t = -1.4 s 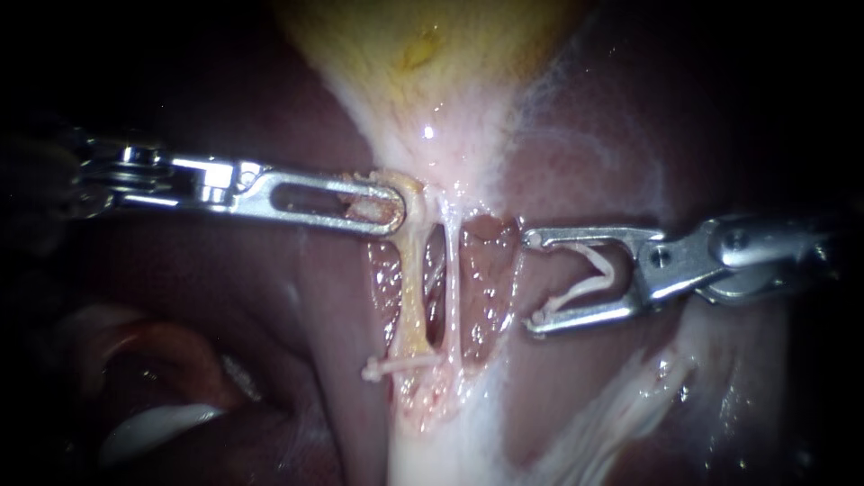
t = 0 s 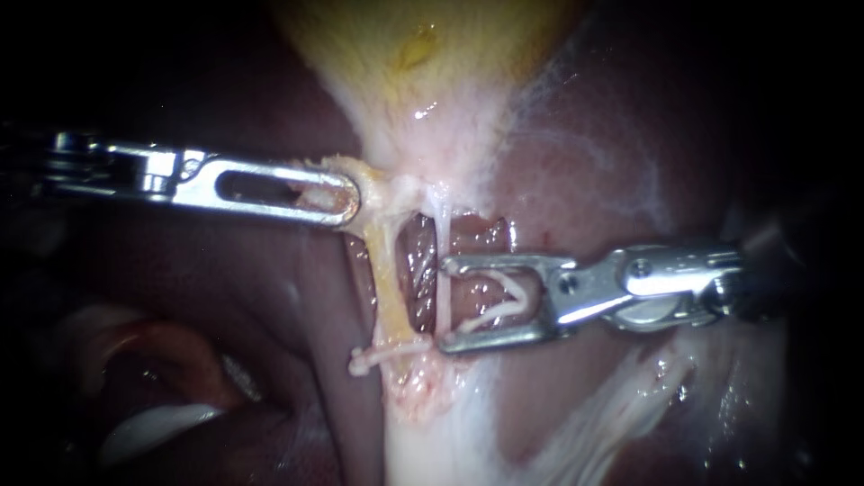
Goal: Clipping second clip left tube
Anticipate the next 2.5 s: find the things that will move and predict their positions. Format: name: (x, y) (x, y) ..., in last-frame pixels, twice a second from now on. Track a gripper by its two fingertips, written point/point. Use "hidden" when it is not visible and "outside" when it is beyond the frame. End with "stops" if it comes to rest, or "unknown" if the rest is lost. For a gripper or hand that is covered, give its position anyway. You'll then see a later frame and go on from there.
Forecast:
white surgical clip: (491, 296) (439, 316) (413, 335) (395, 338) (387, 336) (386, 333)
right gripper: (441, 265)/(440, 344) (398, 282)/(390, 356) (359, 308)/(358, 381) (344, 330)/(342, 365) (338, 333)/(338, 352) (339, 327)/(340, 346)

